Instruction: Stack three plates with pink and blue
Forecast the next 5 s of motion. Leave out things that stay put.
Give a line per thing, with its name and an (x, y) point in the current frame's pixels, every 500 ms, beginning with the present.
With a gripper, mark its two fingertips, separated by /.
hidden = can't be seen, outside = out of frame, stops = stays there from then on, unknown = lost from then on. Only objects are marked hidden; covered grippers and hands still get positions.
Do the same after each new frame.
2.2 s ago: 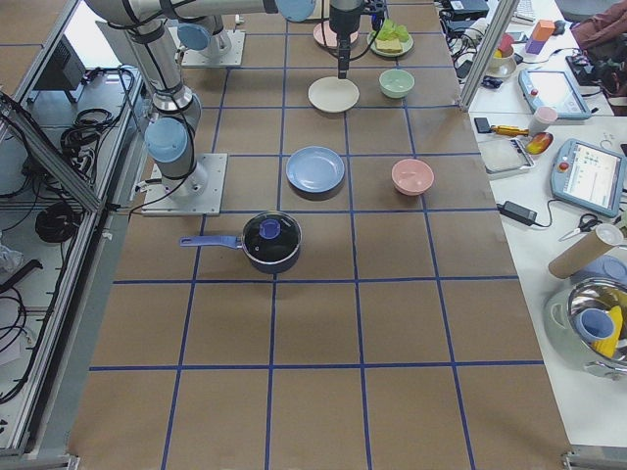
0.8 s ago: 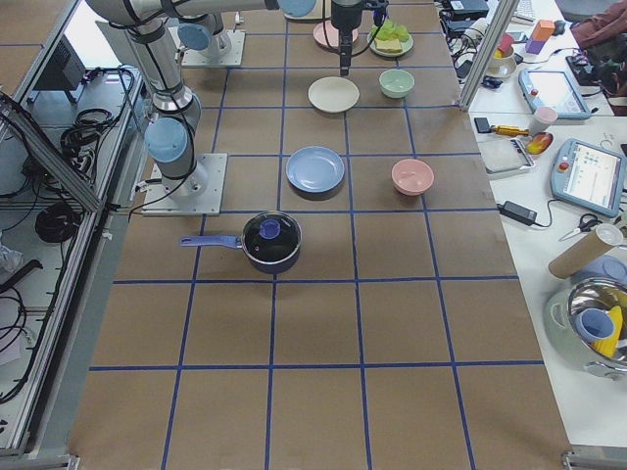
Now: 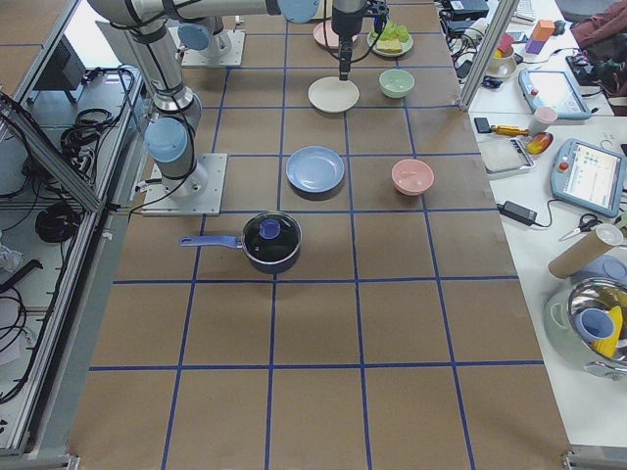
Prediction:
blue plate: (315, 169) (315, 169) (315, 169) (315, 169) (315, 169) (315, 169) (315, 169) (315, 169) (322, 167) (330, 163) (337, 159)
pink plate: (335, 34) (335, 34) (335, 34) hidden hidden hidden (335, 34) (335, 34) (338, 36) (341, 38) (343, 49)
robot's left gripper: outside outside outside (336, 8)/(336, 21) (335, 34)/(336, 47) (336, 41)/(336, 55) (335, 45)/(335, 54) (335, 46)/(335, 51) (335, 48)/(335, 48) (340, 48)/(340, 48) (345, 61)/(345, 62)
robot's right gripper: (344, 59)/(343, 79) (346, 62)/(345, 82) (350, 61)/(349, 81) (351, 80)/(350, 101) (344, 132)/(342, 154) (327, 167)/(324, 189) (315, 181)/(311, 201) (316, 187)/(314, 200) (318, 190)/(317, 192) (328, 184)/(328, 185) (339, 177)/(339, 178)

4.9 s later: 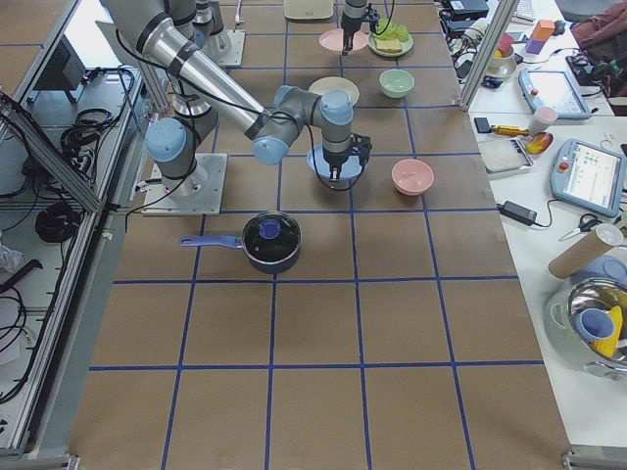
blue plate: (336, 161) (340, 154) (343, 151) (344, 148) (345, 144) (344, 129) (344, 112) (344, 95) (342, 87) (337, 89) (333, 90)
pink plate: (344, 40) (340, 68) hidden hidden (333, 93) stops
robot's left gripper: (344, 54)/(344, 54) (343, 83)/(343, 84) (337, 98)/(337, 99) (336, 92)/(337, 101) (344, 58)/(346, 76) (341, 16)/(342, 31) outside outside stops
robot's right gripper: (336, 179)/(336, 180) (342, 172)/(342, 173) (345, 168)/(345, 169) (345, 167)/(345, 168) (347, 162)/(347, 163) (346, 146)/(346, 147) (344, 122)/(344, 123) (341, 105)/(341, 106) (342, 100)/(342, 101) (340, 101)/(340, 102) (333, 101)/(332, 102)

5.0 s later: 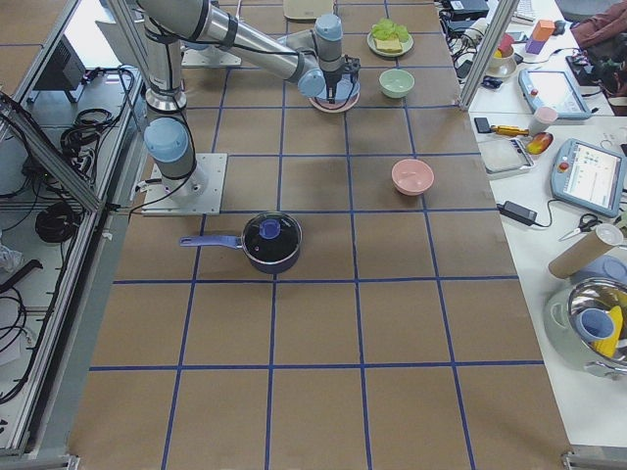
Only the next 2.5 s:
robot's right gripper: (333, 102)/(333, 102) (329, 101)/(329, 103) (348, 94)/(348, 110) (361, 92)/(363, 111) (351, 69)/(355, 88) (346, 60)/(350, 79)

